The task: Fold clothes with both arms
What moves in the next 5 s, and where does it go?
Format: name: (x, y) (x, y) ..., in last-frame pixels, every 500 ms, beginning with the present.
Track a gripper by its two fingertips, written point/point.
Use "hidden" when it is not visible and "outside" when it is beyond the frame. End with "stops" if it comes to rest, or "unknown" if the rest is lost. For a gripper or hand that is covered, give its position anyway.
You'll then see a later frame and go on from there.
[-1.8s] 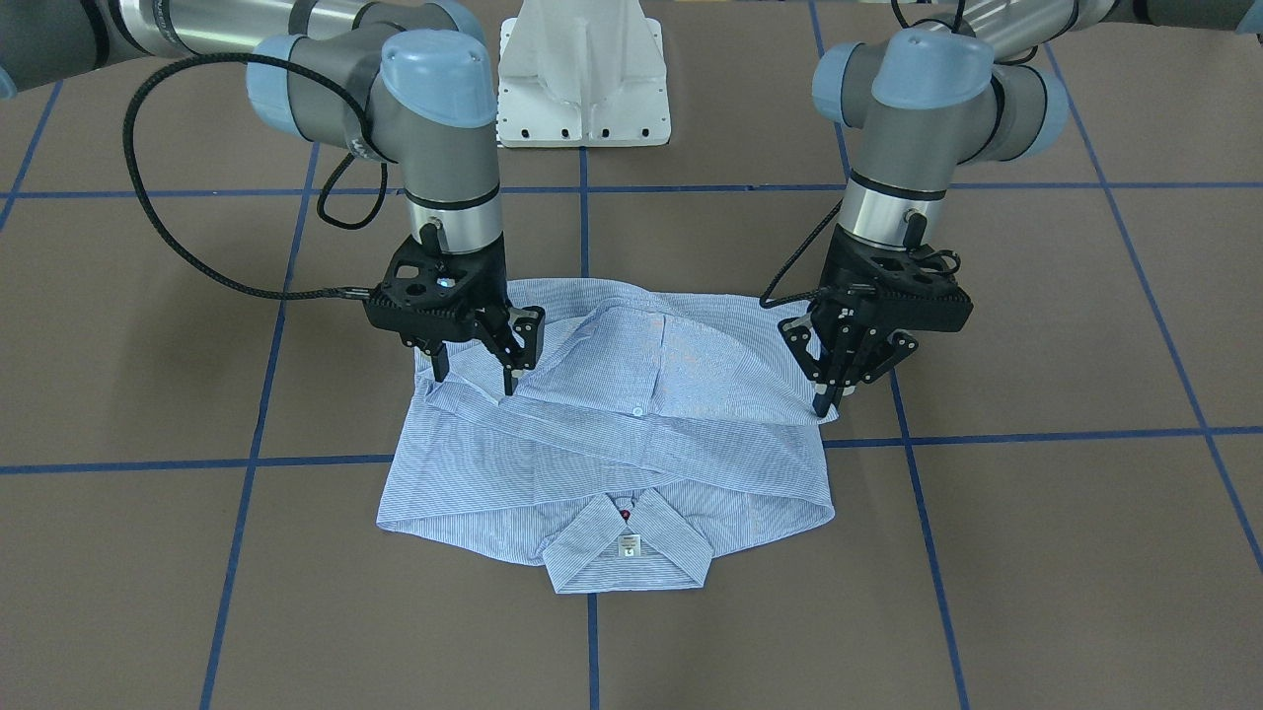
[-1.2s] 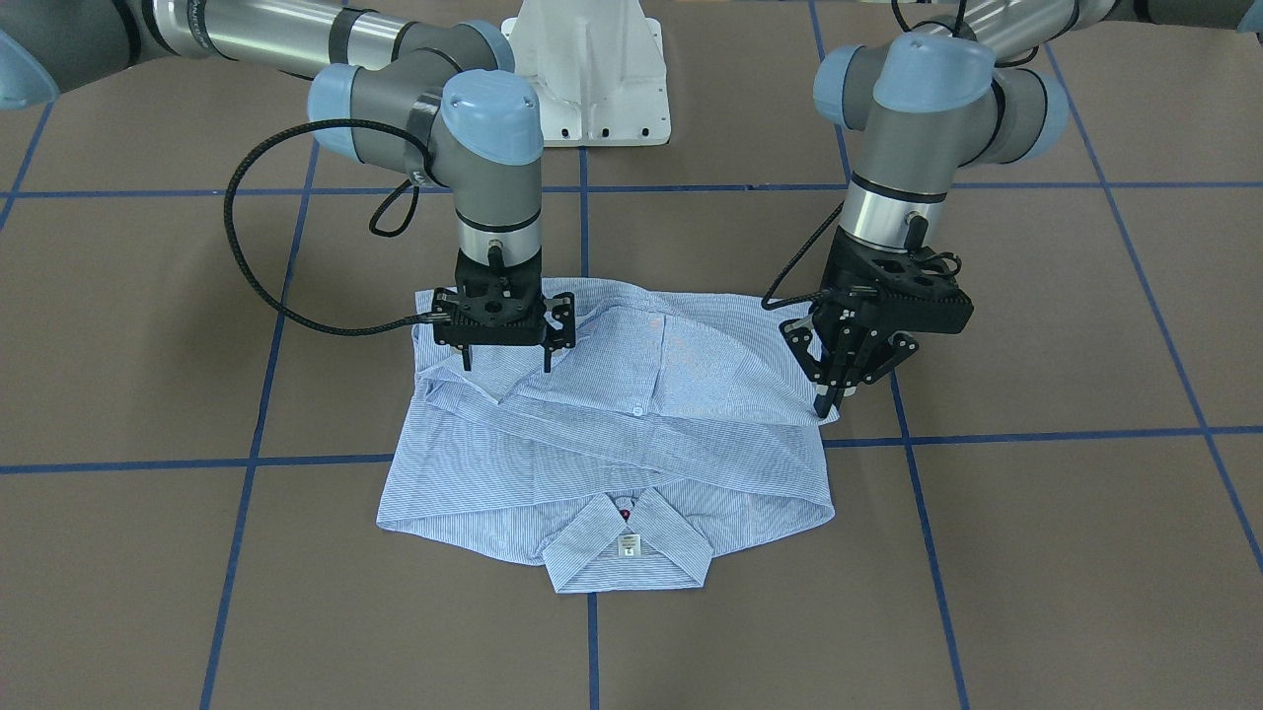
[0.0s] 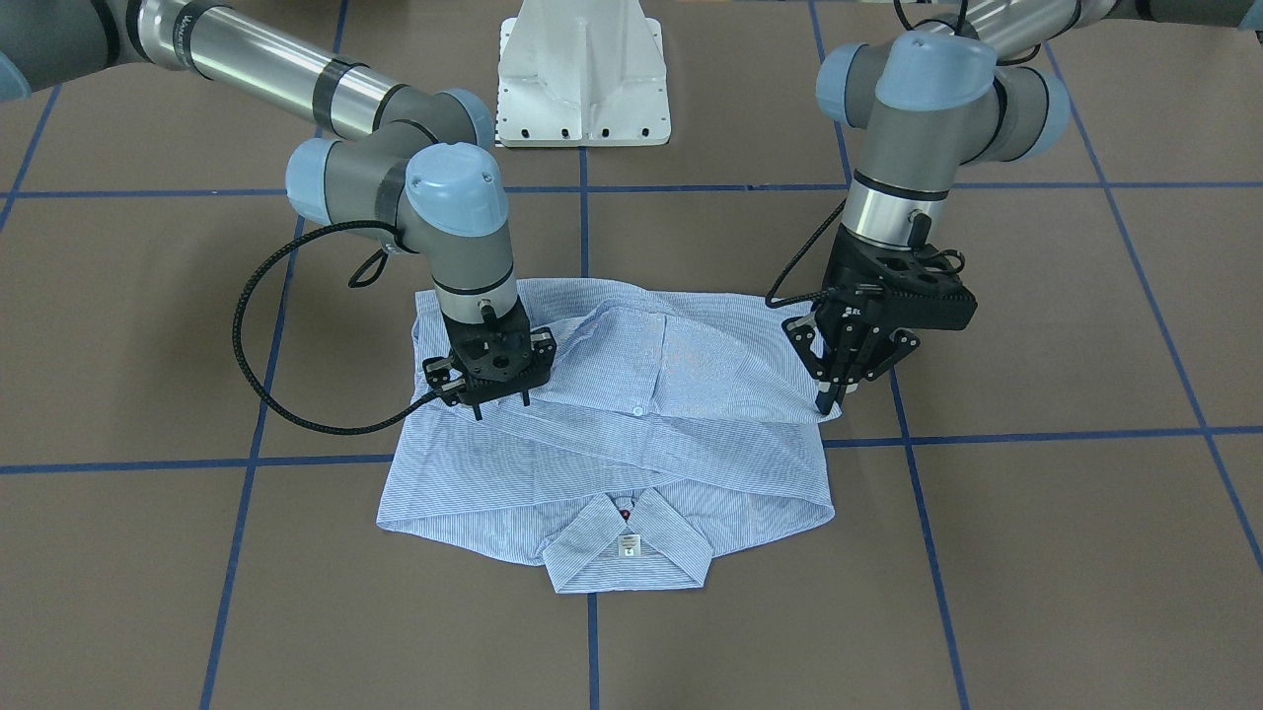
robot's left gripper: (826, 411)/(824, 411) (828, 410)/(826, 410) (827, 409)/(825, 409) (818, 400)/(816, 400) (823, 421)/(821, 420) (814, 476)/(812, 475) (790, 494)/(788, 494) (814, 508)/(786, 505) (881, 497)/(801, 476) (881, 406)/(812, 381) (833, 334)/(773, 314)
robot's right gripper: (524, 401)/(478, 415) (505, 392)/(484, 399) (493, 362)/(491, 363) (430, 352)/(429, 353) (342, 395)/(341, 395) (350, 463)/(349, 463) (350, 485)/(349, 485) (359, 492)/(326, 494) (391, 463)/(304, 472) (380, 427)/(291, 438) (382, 423)/(294, 434)

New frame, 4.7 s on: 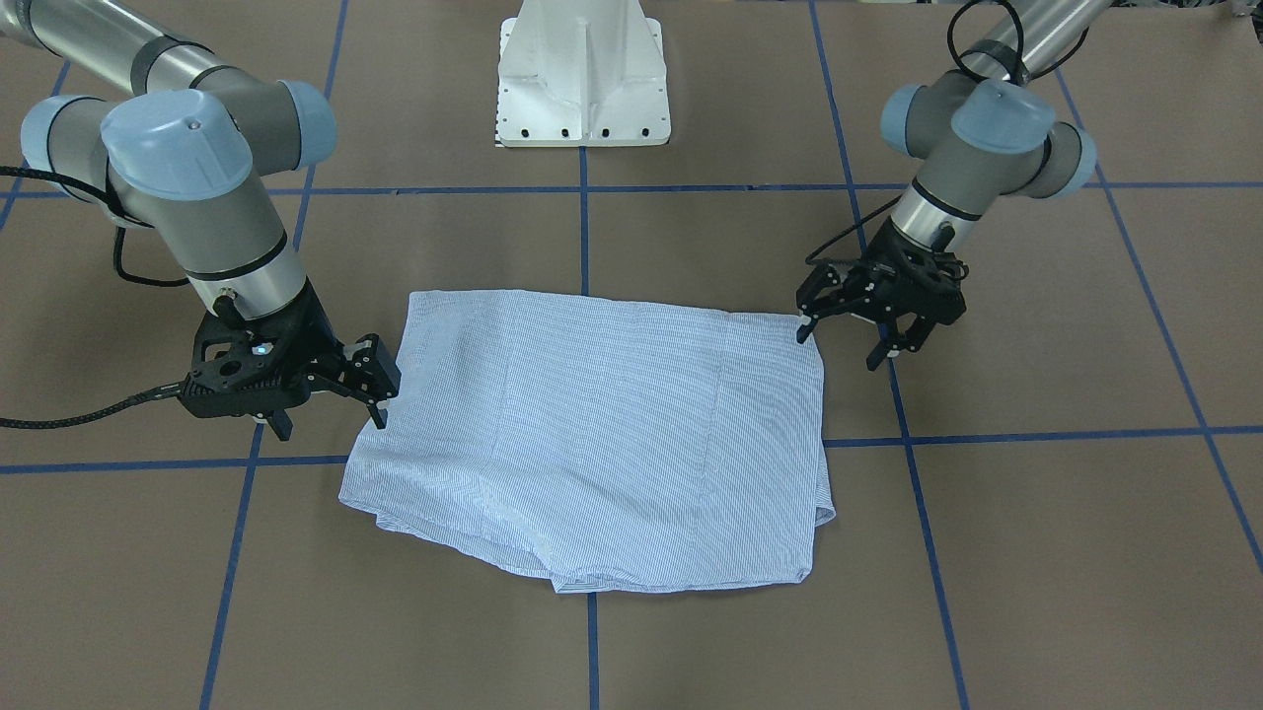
light blue striped shirt: (600, 438) (600, 438) (600, 438) (604, 436) (628, 446) (673, 477) (718, 508) (748, 529) stops
robot's left gripper: (862, 363)/(798, 338) (819, 328)/(765, 312) (806, 332)/(762, 320) (781, 338)/(763, 333) (819, 354)/(819, 354) (942, 511)/(942, 511) (908, 675)/(905, 674) (953, 648)/(890, 631) (1016, 553)/(927, 526) (1026, 524)/(939, 498) (1025, 523)/(938, 497)
robot's right gripper: (381, 424)/(293, 435) (383, 422)/(295, 433) (384, 421)/(296, 433) (384, 421)/(297, 432) (388, 420)/(300, 431) (391, 418)/(304, 429) (398, 415)/(312, 425) (483, 394)/(403, 395) (598, 342)/(532, 324) (645, 357)/(593, 335) (643, 361)/(605, 345)

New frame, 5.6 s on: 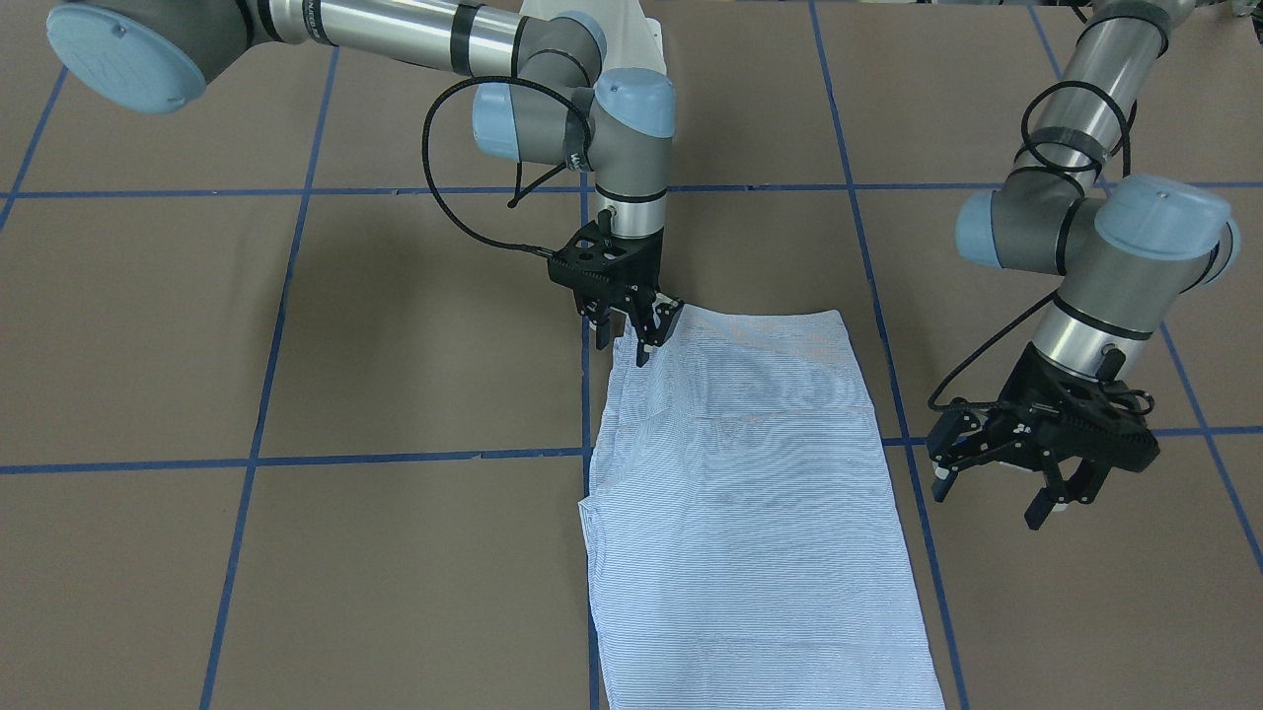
light blue striped shirt: (748, 529) (748, 529) (748, 529) (748, 529) (748, 529) (716, 501) (678, 468) (653, 445) stops
robot's left gripper: (1025, 523)/(938, 498) (1026, 523)/(939, 498) (1025, 523)/(938, 498) (1025, 523)/(938, 497) (1024, 523)/(937, 497) (1022, 523)/(935, 497) (1008, 518)/(923, 493) (868, 390)/(802, 369) (789, 262)/(742, 255) (750, 242)/(725, 245) (733, 228)/(705, 232)
robot's right gripper: (641, 364)/(603, 348) (644, 356)/(610, 341) (643, 353)/(609, 337) (638, 351)/(611, 339) (623, 346)/(622, 346) (566, 327)/(566, 327) (524, 265)/(524, 265) (526, 244)/(526, 243) stops

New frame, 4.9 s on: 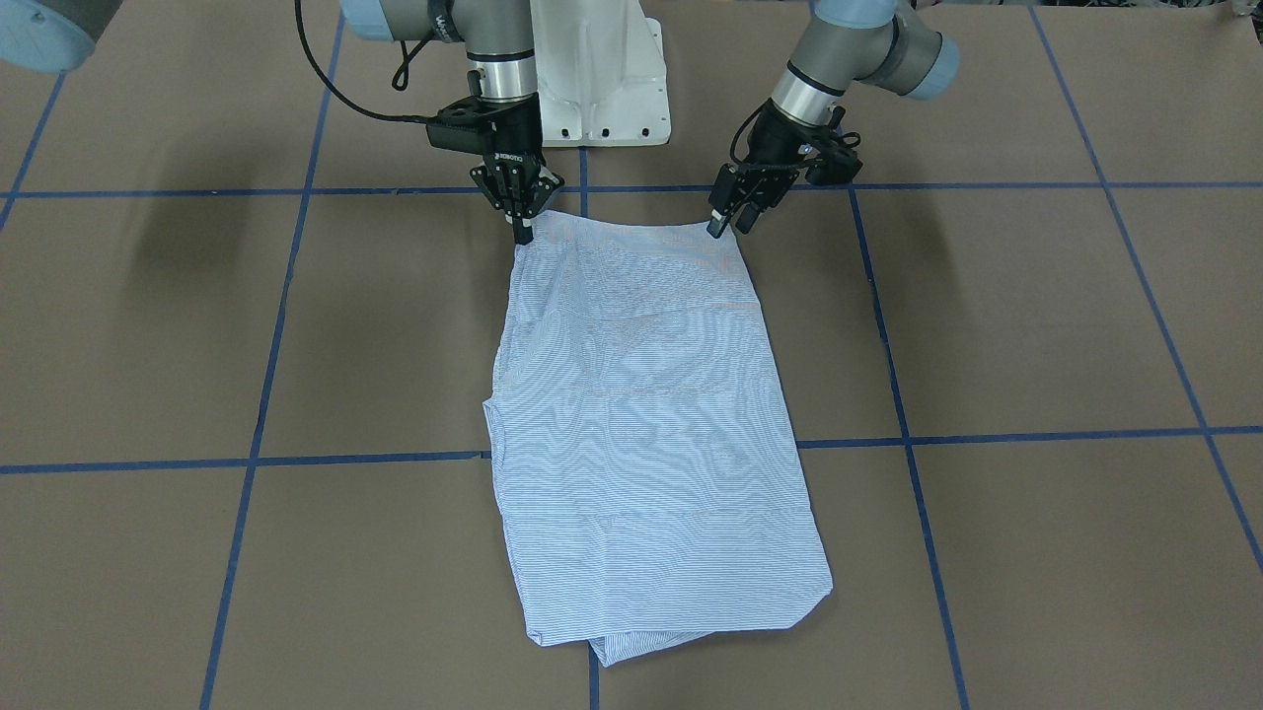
light blue striped shirt: (647, 440) (647, 440) (647, 440) (640, 424) (626, 392) (612, 361) (598, 318) (599, 356) (603, 404) (603, 426) (602, 434)
robot's left gripper: (737, 233)/(710, 236) (731, 226)/(704, 229) (731, 229)/(707, 233) (730, 232)/(709, 236) (713, 233)/(713, 234) (691, 187)/(690, 187) (684, 123)/(683, 123) (677, 265)/(676, 265) (728, 386)/(727, 386) (717, 459)/(716, 459) (714, 500)/(710, 500)
robot's right gripper: (524, 244)/(524, 244) (527, 243)/(526, 243) (527, 243)/(526, 242) (526, 242)/(526, 242) (527, 240)/(527, 239) (520, 161)/(519, 161) (496, 136)/(495, 136) (477, 228)/(477, 228) (473, 323)/(473, 323) (513, 427)/(512, 426) (513, 455)/(503, 452)

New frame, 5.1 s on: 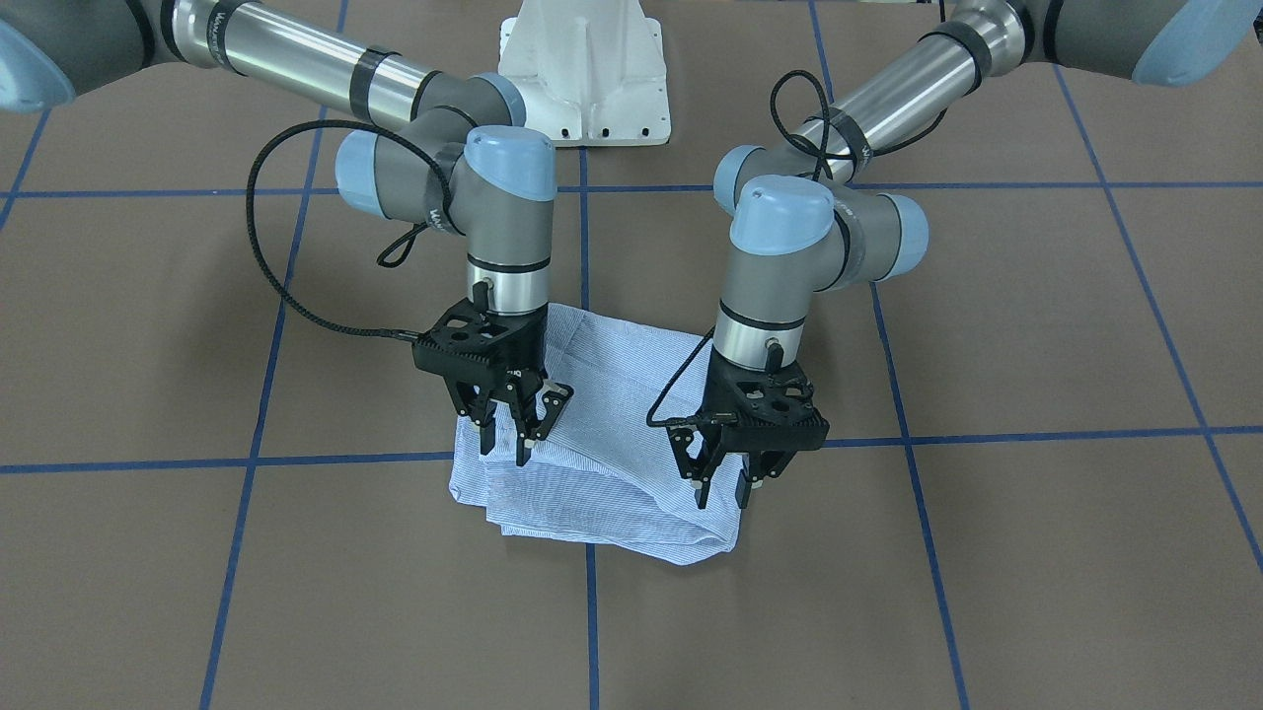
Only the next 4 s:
robot's left gripper: (730, 504)/(707, 504) (860, 453)/(778, 432) (1054, 389)/(962, 358) outside/(1188, 296) outside outside stops
robot's right gripper: (519, 463)/(488, 454) (424, 442)/(343, 429) (116, 337)/(11, 342) outside outside outside stops

